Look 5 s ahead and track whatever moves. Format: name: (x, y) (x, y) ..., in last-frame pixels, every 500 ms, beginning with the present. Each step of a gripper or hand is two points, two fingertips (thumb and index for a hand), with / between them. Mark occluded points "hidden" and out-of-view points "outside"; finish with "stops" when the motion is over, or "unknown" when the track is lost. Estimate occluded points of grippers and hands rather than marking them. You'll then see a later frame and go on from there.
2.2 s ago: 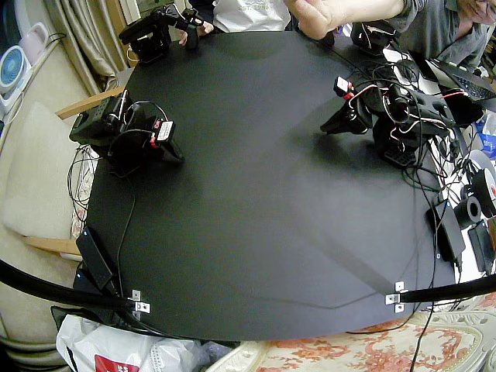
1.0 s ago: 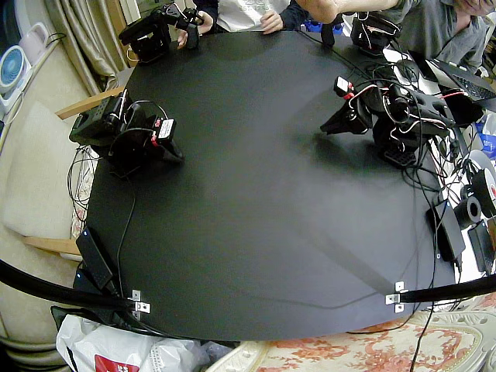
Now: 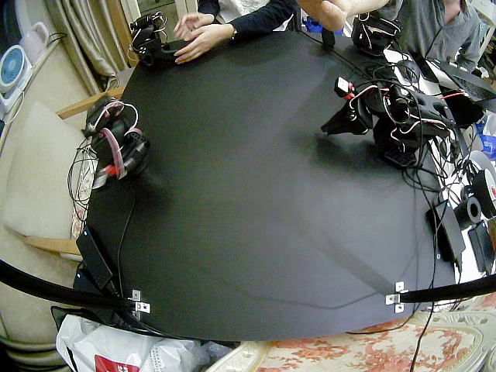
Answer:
left gripper: (132, 175)/(136, 173) (116, 185)/(121, 182) (137, 201)/(141, 199) (125, 207)/(128, 206) (137, 200)/(140, 198) (165, 179)/(168, 176) (193, 159)/(196, 155) (239, 130)/(242, 125) (315, 87)/(315, 83) (374, 41)/(373, 37) (376, 8)/(375, 4)
operator's left hand: (198, 23)/(184, 31) (132, 51)/(138, 61) (154, 51)/(159, 60) (158, 52)/(155, 57) (163, 45)/(159, 50) (173, 28)/(167, 33) (182, 11)/(176, 16) (188, 2)/(181, 6) outside outside outside
operator's right hand: (184, 39)/(175, 54) (157, 52)/(149, 64) (175, 44)/(169, 57) (202, 36)/(197, 48) (202, 36)/(198, 48) (203, 36)/(198, 48) (203, 36)/(198, 48) (203, 36)/(198, 48) outside outside outside
grey-shirted person's left hand: (324, 4)/(299, 2) (449, 3)/(453, 12) (439, 2)/(445, 4) (434, 2)/(442, 4) outside outside outside (319, 2)/(303, 2) outside outside (380, 15)/(355, 15)

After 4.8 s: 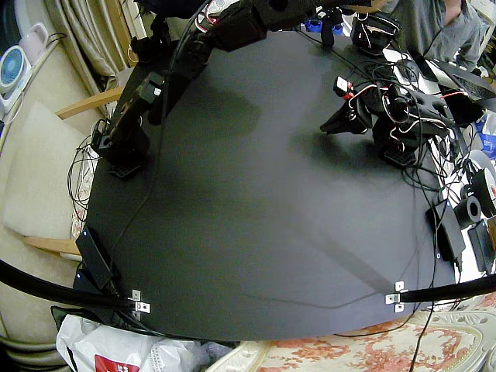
left gripper: (372, 4)/(370, 1) (383, 13)/(383, 9) outside (354, 4)/(353, 1) (365, 14)/(365, 10) (373, 17)/(372, 13) (373, 15)/(372, 11) (364, 71)/(365, 66) (295, 154)/(297, 150) (189, 232)/(192, 229) (105, 286)/(110, 283)
operator's right hand: outside outside (202, 36)/(198, 48) (205, 35)/(199, 48) outside (204, 34)/(198, 48) (204, 34)/(198, 48) outside outside outside (198, 29)/(192, 40)
grey-shirted person's left hand: (364, 8)/(345, 6) (405, 27)/(370, 27) (384, 16)/(360, 12) (370, 14)/(348, 15) (367, 11)/(345, 23) (374, 7)/(345, 30) outside (429, 34)/(439, 31) outside outside outside

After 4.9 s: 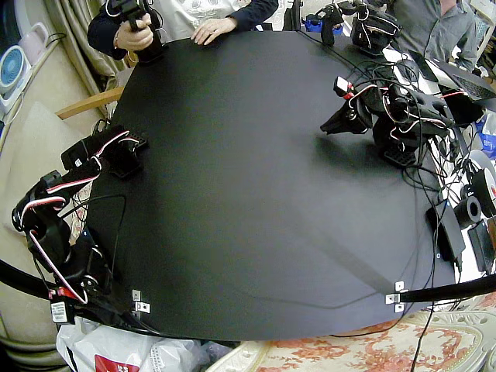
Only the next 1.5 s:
left gripper: (104, 295)/(109, 291) (111, 254)/(116, 252) (124, 219)/(128, 216) (136, 202)/(139, 199)
operator's left hand: (147, 19)/(148, 30) (156, 36)/(157, 46) (162, 48)/(163, 58) (164, 51)/(165, 60)
grey-shirted person's left hand: outside outside (401, 54)/(411, 64) (405, 60)/(418, 71)

